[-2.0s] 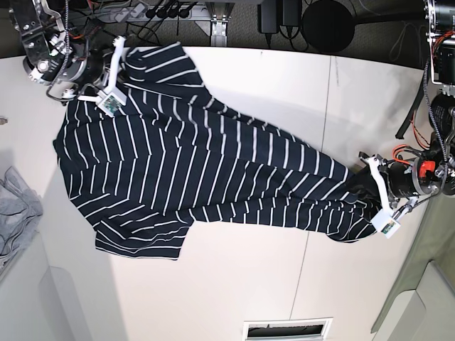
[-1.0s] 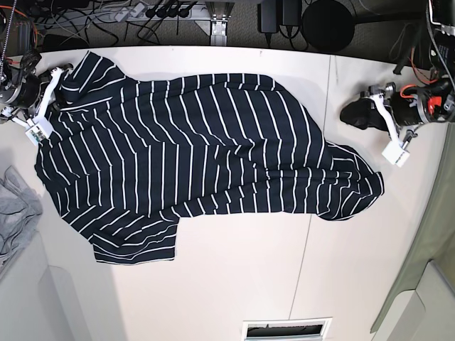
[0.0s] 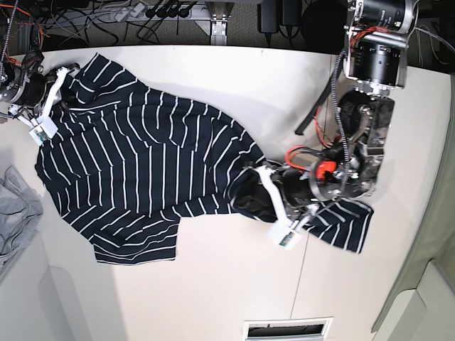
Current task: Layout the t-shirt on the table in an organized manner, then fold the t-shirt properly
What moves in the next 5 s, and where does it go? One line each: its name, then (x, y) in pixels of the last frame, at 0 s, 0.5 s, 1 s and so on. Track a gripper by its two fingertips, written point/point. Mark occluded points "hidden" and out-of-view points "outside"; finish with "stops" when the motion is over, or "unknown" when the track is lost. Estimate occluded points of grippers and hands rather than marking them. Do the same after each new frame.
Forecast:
navy striped t-shirt: (171, 163) (162, 165) (156, 166) (156, 166) (156, 166) (163, 164) (177, 160) (195, 154) (199, 153) stops
robot's left gripper: (242, 208)/(229, 199) (202, 173)/(191, 162) (256, 180)/(244, 168) (279, 177)/(258, 170) (273, 186)/(254, 183) (268, 203)/(267, 203) (344, 171)/(343, 170) (386, 164)/(386, 163) (404, 184)/(393, 178) (374, 226)/(356, 217) (319, 244)/(301, 238)
robot's right gripper: (75, 109)/(74, 110) (75, 108)/(74, 108) (75, 108)/(74, 108) (75, 108)/(75, 108) (78, 107)/(77, 108) (77, 106)/(76, 106) (72, 103)/(72, 103) (66, 109)/(65, 109) (80, 125)/(70, 131) (73, 181)/(62, 182) (109, 176)/(98, 175)

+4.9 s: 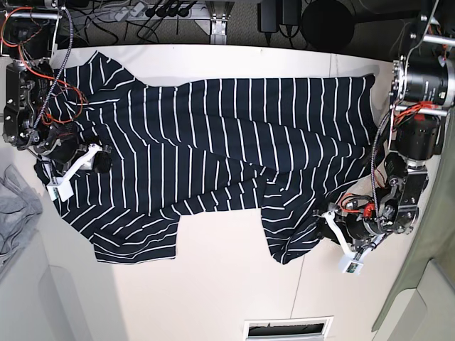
navy striped t-shirt: (199, 152) (199, 152) (199, 152) (206, 153) (213, 155) (220, 156) (219, 156) (217, 155) stops
robot's left gripper: (328, 244)/(310, 237) (307, 238)/(289, 231) (302, 235)/(284, 227) (352, 260)/(351, 260) (391, 243)/(380, 240) (354, 240)/(345, 238) (343, 184)/(339, 183) (351, 178)/(348, 177) (355, 183)/(350, 179) (372, 121)/(361, 114) (386, 116)/(369, 110)
robot's right gripper: (107, 175)/(97, 175) (109, 174)/(98, 174) (109, 174)/(98, 174) (96, 169)/(95, 169) (79, 175)/(78, 175) (89, 216)/(89, 216) (116, 185)/(116, 185) (73, 182)/(73, 182) (40, 170)/(40, 170) (46, 83)/(37, 82) (79, 71)/(65, 68)

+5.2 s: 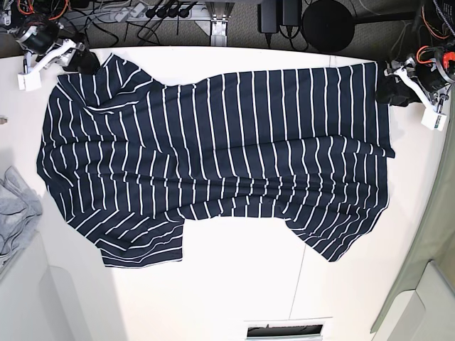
navy striped t-shirt: (215, 157) (215, 157) (215, 157) (214, 152) (211, 142) (209, 145) (209, 159) (209, 165) stops
robot's left gripper: (390, 108)/(373, 104) (392, 108)/(376, 106) (390, 82)/(375, 81) (367, 83)/(366, 83) (378, 78)/(377, 78) (413, 93)/(413, 93) (403, 134)/(402, 134) (387, 151)/(385, 151) (399, 147)/(387, 146) (394, 141)/(382, 142) (399, 140)/(384, 141)
robot's right gripper: (92, 75)/(77, 72) (96, 89)/(82, 86) (96, 89)/(82, 86) (95, 87)/(95, 87) (54, 64)/(54, 64) (58, 58)/(58, 58) (52, 99)/(51, 99) (55, 133)/(55, 133) (62, 131)/(46, 129) (34, 111)/(18, 102) (64, 118)/(49, 108)

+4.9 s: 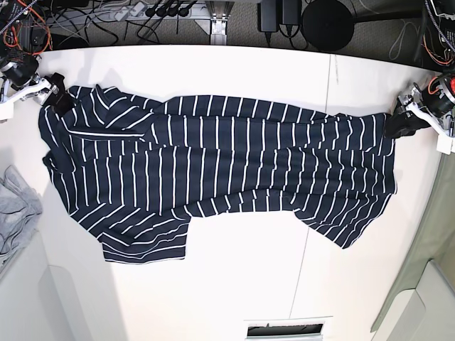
navy striped t-shirt: (210, 165) (210, 165) (209, 166) (206, 153) (203, 141) (201, 136) stops
robot's left gripper: (397, 138)/(383, 139) (393, 152)/(376, 152) (363, 150)/(360, 149) (371, 128)/(369, 127) (372, 109)/(370, 108) (373, 133)/(361, 125) (384, 181)/(366, 174) (378, 215)/(360, 210) (378, 202)/(360, 200) (342, 197)/(339, 196) (353, 196)/(351, 196)
robot's right gripper: (63, 115)/(48, 105) (69, 119)/(53, 109) (66, 123)/(53, 114) (47, 87)/(46, 87) (43, 83)/(39, 82) (8, 102)/outside (24, 162)/(10, 157) (74, 189)/(60, 184) (67, 192)/(53, 187) (58, 206)/(43, 200) (61, 195)/(46, 188)

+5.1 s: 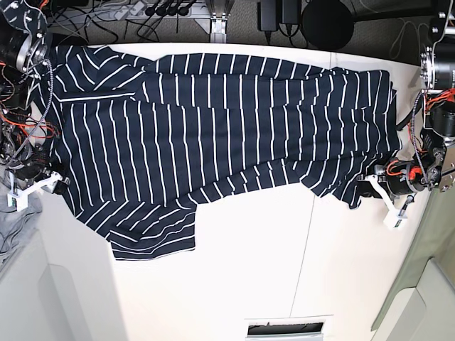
navy striped t-shirt: (200, 135) (202, 136) (204, 152) (197, 142) (191, 132) (191, 130) (191, 130) (191, 131) (195, 118) (194, 114) (193, 114)
robot's left gripper: (356, 196)/(355, 196) (363, 203)/(362, 203) (391, 221)/(390, 221) (392, 177)/(391, 177) (374, 152)/(373, 152) (374, 149)/(373, 149) (374, 150)/(373, 150) (377, 155)/(377, 155) (386, 150)/(385, 150) (379, 125)/(378, 124) (375, 111)/(370, 107)
robot's right gripper: (63, 194)/(49, 187) (76, 200)/(75, 199) (53, 217)/(52, 217) (33, 184)/(32, 184) (47, 172)/(28, 168) (69, 221)/(47, 215) (101, 206)/(91, 205) (92, 207)/(90, 207) (53, 167)/(52, 167) (65, 115)/(64, 115) (77, 109)/(59, 111)

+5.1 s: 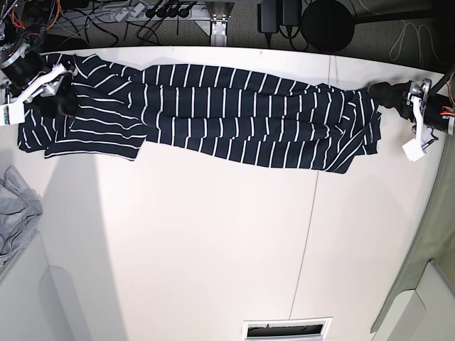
navy striped t-shirt: (193, 114) (193, 114) (193, 114) (192, 114) (191, 114) (193, 115) (199, 121) (169, 115) (164, 113) (158, 111) (158, 111)
robot's left gripper: (375, 99)/(369, 95) (392, 131)/(386, 129) (388, 144)/(374, 141) (382, 131)/(368, 132) (351, 126)/(337, 127) (361, 143)/(359, 142) (367, 170)/(365, 168) (232, 141)/(230, 139) (201, 118)/(190, 101) (190, 156)/(179, 134) (255, 144)/(250, 140)
robot's right gripper: (72, 118)/(55, 119) (69, 143)/(69, 143) (102, 120)/(102, 120) (102, 120)/(102, 120) (102, 120)/(102, 120) (102, 120)/(102, 120) (104, 120)/(104, 120) (110, 119)/(110, 119) (115, 123)/(103, 123) stops

